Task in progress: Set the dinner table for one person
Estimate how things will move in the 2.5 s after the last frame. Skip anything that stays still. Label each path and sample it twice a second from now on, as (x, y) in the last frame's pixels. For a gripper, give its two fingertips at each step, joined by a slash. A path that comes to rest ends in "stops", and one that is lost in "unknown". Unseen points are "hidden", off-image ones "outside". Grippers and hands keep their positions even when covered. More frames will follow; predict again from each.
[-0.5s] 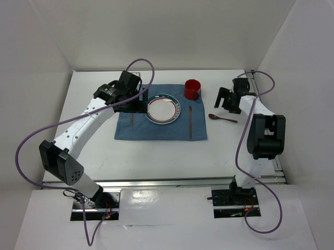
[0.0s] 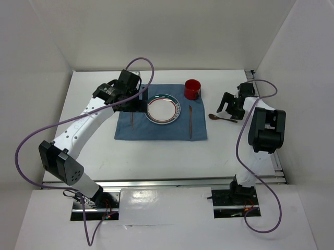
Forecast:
brown wooden spoon: (222, 118) (220, 123) (217, 125) (217, 124) (205, 118) (195, 121)
robot's right gripper: (217, 112)/(230, 118) (214, 121)/(226, 128) (213, 125)/(221, 128) (218, 127)/(218, 127) (205, 119)/(205, 119) (194, 122)/(196, 122)

